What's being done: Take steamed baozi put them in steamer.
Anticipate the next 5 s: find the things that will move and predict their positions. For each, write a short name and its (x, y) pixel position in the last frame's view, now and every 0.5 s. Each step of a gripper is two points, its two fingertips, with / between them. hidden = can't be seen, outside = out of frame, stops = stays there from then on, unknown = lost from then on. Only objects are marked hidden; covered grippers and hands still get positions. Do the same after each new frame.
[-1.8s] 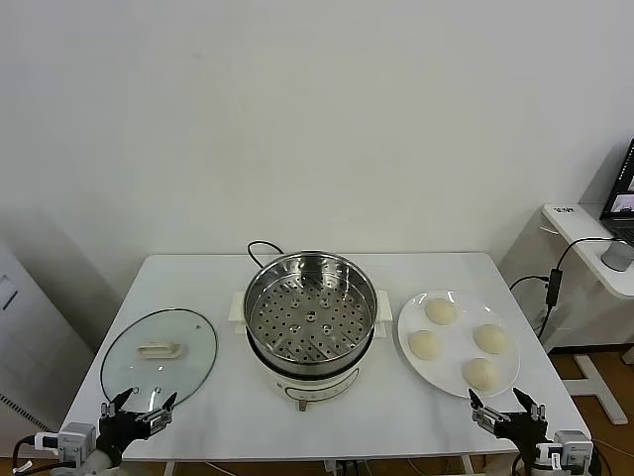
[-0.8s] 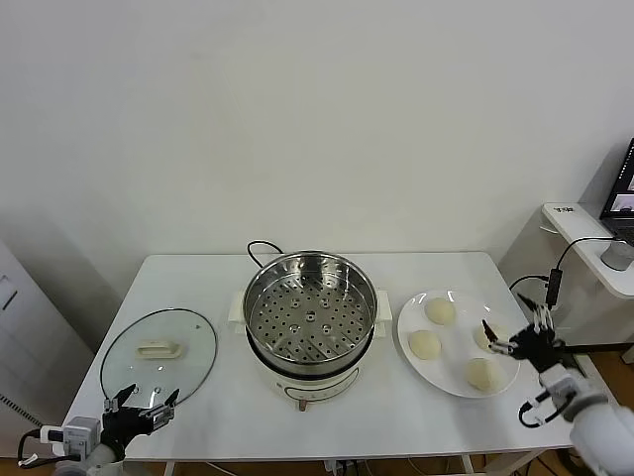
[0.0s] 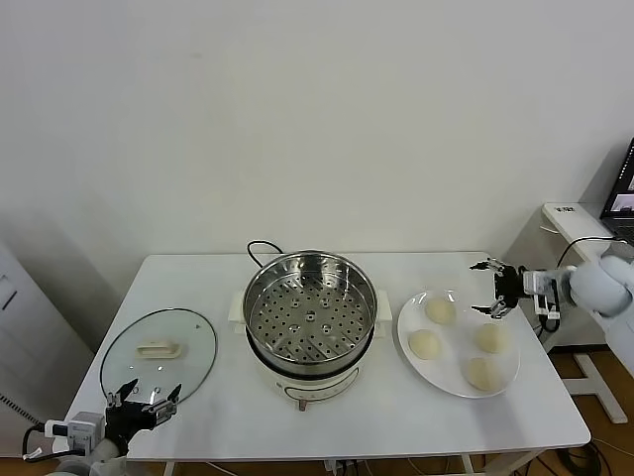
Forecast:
white baozi: (441, 310) (441, 310) (441, 310) (441, 310) (440, 298) (409, 248) (350, 233) (318, 256) (314, 274) (311, 285) (311, 285)
robot's right gripper: (473, 263)/(477, 299) (448, 274)/(461, 306) (442, 282)/(456, 312) (443, 290)/(451, 310) (444, 274)/(454, 293) (392, 209)/(407, 228) (326, 225)/(349, 236) (305, 264)/(328, 269) (305, 274)/(328, 278) (305, 263)/(341, 271) (365, 238)/(402, 253)

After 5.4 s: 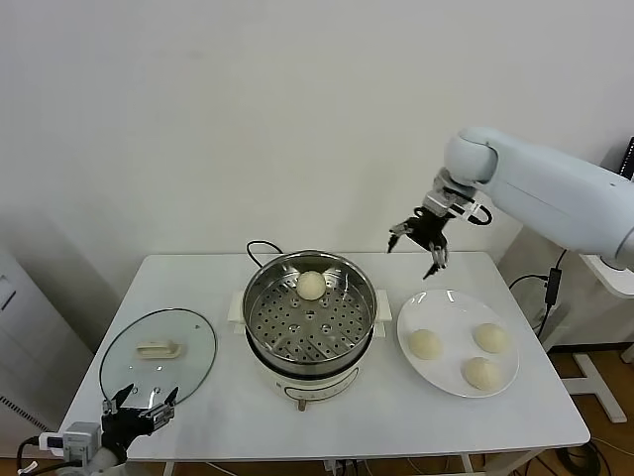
white baozi: (425, 344) (425, 344) (425, 344) (425, 344) (425, 342) (425, 321) (397, 271) (327, 260) (292, 291) (282, 305) (280, 307)
robot's right gripper: (404, 255)/(434, 282) (424, 286)/(445, 317) (424, 309)/(441, 341) (425, 318)/(439, 349) (428, 328)/(435, 344) (431, 298)/(437, 313) (389, 244)/(395, 261) (318, 253)/(319, 271) (298, 282)/(298, 299) (290, 295)/(289, 313) (293, 276)/(292, 311)

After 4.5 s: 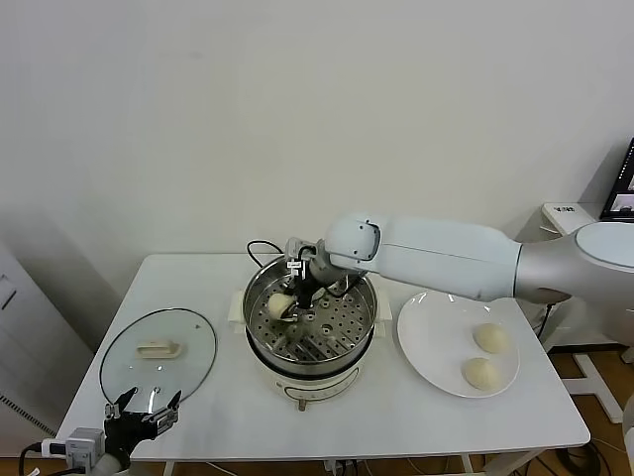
white baozi: (481, 374) (481, 374) (481, 374) (481, 374) (481, 374) (481, 374) (481, 374) (481, 374) (466, 336) (406, 269) (338, 280)
robot's right gripper: (290, 295)/(289, 313) (293, 276)/(292, 311) (369, 244)/(378, 280) (452, 272)/(470, 308) (468, 310)/(489, 346) (479, 332)/(501, 367) (480, 343)/(498, 373) (484, 354)/(495, 373) (467, 312)/(478, 330) (396, 238)/(410, 255) (323, 268)/(343, 278)

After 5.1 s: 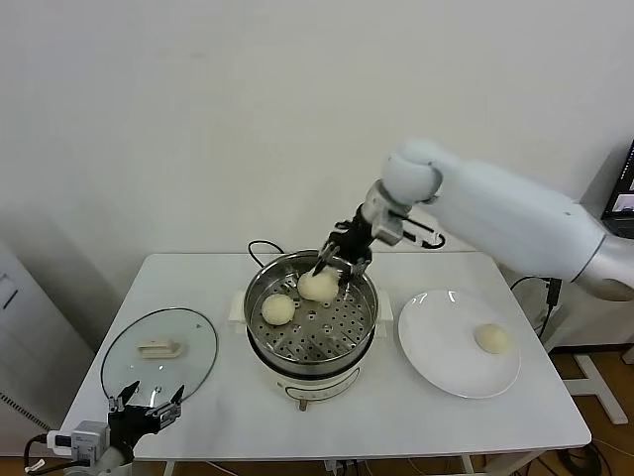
white baozi: (324, 287) (315, 320) (307, 346) stops
white baozi: (490, 338) (490, 338) (490, 338) (490, 338) (490, 338) (490, 338) (490, 338) (490, 338) (490, 338) (489, 334) (473, 305)
robot's right gripper: (317, 280)/(338, 289) (305, 323)/(327, 326) (300, 340)/(330, 342) (310, 283)/(348, 296) (410, 242)/(438, 272) (468, 271)/(492, 303) (484, 290)/(505, 321) (488, 305)/(508, 335) (488, 314)/(502, 337) (496, 322)/(504, 335) (469, 284)/(476, 297)

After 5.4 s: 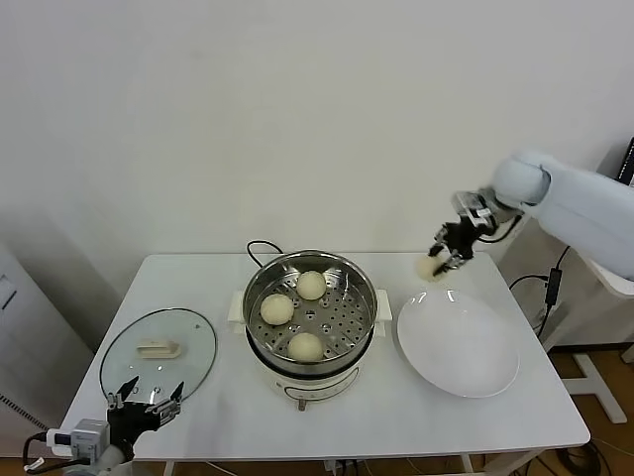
white baozi: (430, 267) (380, 259) (353, 285) (347, 305) (344, 311) stops
robot's left gripper: (155, 357)/(198, 361) (157, 357)/(200, 361) (157, 357)/(199, 361) (157, 357)/(199, 361) (157, 357)/(200, 361) (153, 352)/(196, 355) (150, 343)/(194, 346) (136, 330)/(181, 333) (124, 318)/(164, 337) (157, 321)/(175, 345) (161, 322)/(168, 344)
robot's right gripper: (431, 249)/(436, 263) (380, 244)/(383, 259) (358, 272)/(359, 287) (354, 290)/(355, 304) (348, 282)/(350, 314) (343, 235)/(336, 268) (393, 182)/(368, 208) (449, 196)/(414, 210) (491, 248)/(453, 252) (507, 276)/(468, 276) (506, 285)/(467, 285)

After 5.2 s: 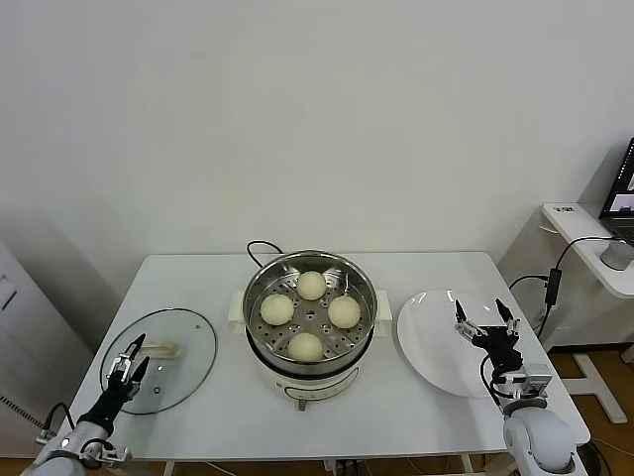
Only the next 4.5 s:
glass lid with cream handle: (158, 360) (160, 359) (159, 356) (150, 339) (149, 305) (174, 279) (221, 276) (264, 281) (293, 287) (306, 297)
robot's left gripper: (161, 319)/(166, 341) (165, 306)/(170, 327) (172, 307)/(177, 320) (168, 298)/(168, 300) (149, 258)/(150, 260) (181, 229)/(182, 231) (233, 225)/(233, 227) (276, 233)/(277, 236) (308, 240)/(308, 242) (320, 251)/(321, 253)
robot's right gripper: (508, 290)/(469, 289) (513, 295)/(474, 294) (522, 289)/(481, 289) (524, 285)/(484, 285) (526, 284)/(486, 283) (529, 287)/(489, 285) (533, 288)/(492, 286) stops

